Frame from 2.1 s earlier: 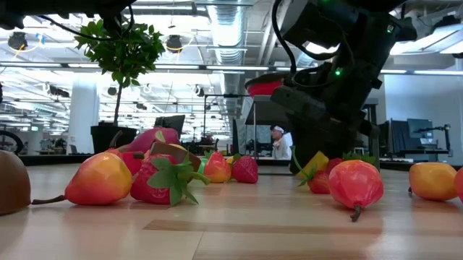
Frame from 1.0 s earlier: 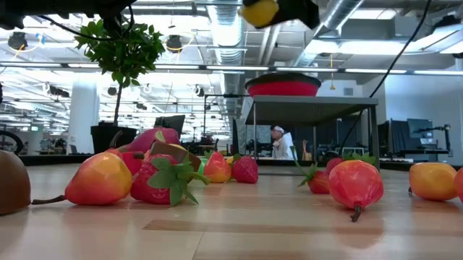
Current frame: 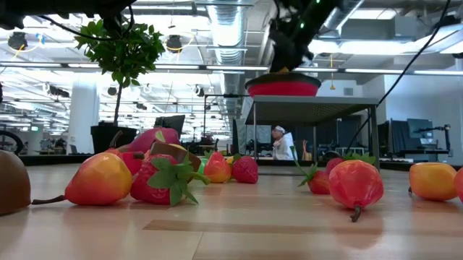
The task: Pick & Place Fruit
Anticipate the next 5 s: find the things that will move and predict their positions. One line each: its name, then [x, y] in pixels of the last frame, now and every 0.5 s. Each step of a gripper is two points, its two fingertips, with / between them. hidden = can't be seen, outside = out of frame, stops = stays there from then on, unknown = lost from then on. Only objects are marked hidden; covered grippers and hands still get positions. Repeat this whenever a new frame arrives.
robot's right gripper: [270, 76]/[277, 77] [274, 92]/[280, 93] [276, 64]/[279, 66] [297, 29]/[297, 30] [305, 23]/[304, 24] [350, 74]/[350, 74] [343, 50]/[343, 50] [342, 42]/[342, 42] [333, 85]/[333, 85] [341, 133]/[334, 139] [351, 163]/[335, 164]

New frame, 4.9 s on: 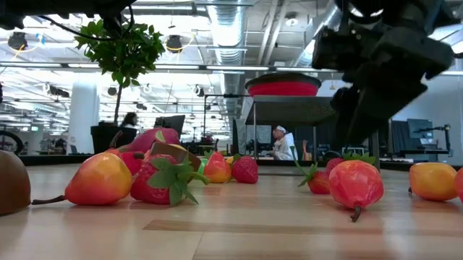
red strawberry: [342, 170] [342, 170] [344, 171] [348, 171] [346, 164] [313, 113] [278, 49] [266, 25] [268, 46] [276, 67] hidden
robot's right gripper: [348, 146]/[332, 151] [347, 180]/[334, 177] [342, 178]/[332, 177] [340, 178]/[335, 177] [335, 168]/[330, 168] [305, 114]/[300, 118] [271, 41]/[266, 48] [262, 22]/[259, 27] [266, 51]/[265, 53] [273, 70]/[273, 72] [273, 94]/[273, 95]

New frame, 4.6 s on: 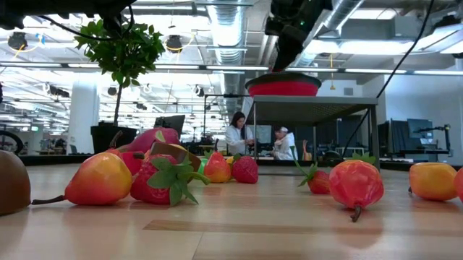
robot's right gripper: [273, 73]/[272, 75] [273, 97]/[272, 98] [274, 97]/[272, 99] [279, 74]/[278, 76] [283, 50]/[283, 50] [295, 26]/[295, 26] [329, 29]/[329, 29] [371, 21]/[371, 21] [400, 77]/[400, 77] [443, 101]/[443, 101] [426, 134]/[426, 134]

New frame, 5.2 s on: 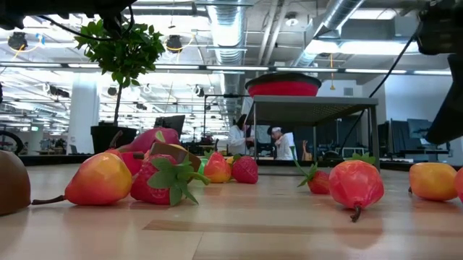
robot's right gripper: [427, 143]/[427, 143] [413, 170]/[413, 170] [383, 170]/[383, 170] [367, 167]/[380, 178] [345, 164]/[370, 180] [358, 171]/[381, 184] [373, 176]/[397, 181] [352, 171]/[376, 177] [335, 168]/[359, 173] [340, 171]/[363, 176] [346, 172]/[357, 175]

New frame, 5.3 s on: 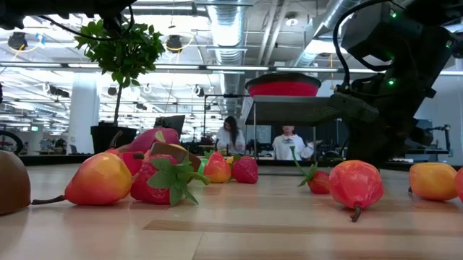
red strawberry: hidden hidden [326, 102] [294, 43] [283, 40] [284, 60] [286, 69] hidden hidden hidden hidden
robot's right gripper: [346, 172]/[357, 175] [352, 169]/[360, 172] [306, 93]/[312, 101] [290, 38]/[295, 45] [275, 37]/[278, 41] [281, 62]/[284, 64] [279, 73]/[281, 75] [276, 96]/[277, 97] [276, 96]/[277, 97] [274, 90]/[275, 91] [273, 69]/[273, 70]

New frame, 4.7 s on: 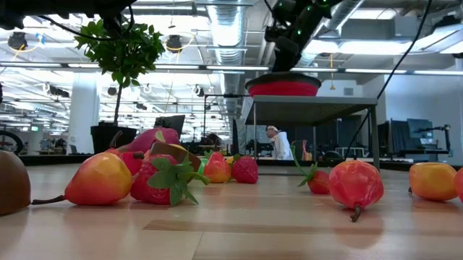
robot's right gripper: [270, 78]/[272, 80] [276, 60]/[275, 60] [287, 19]/[286, 20] [305, 21]/[305, 21] [322, 22]/[322, 22] [327, 16]/[327, 16] [335, 9]/[335, 9] [344, 26]/[344, 26] outside [396, 37]/[396, 37] [407, 95]/[408, 96]

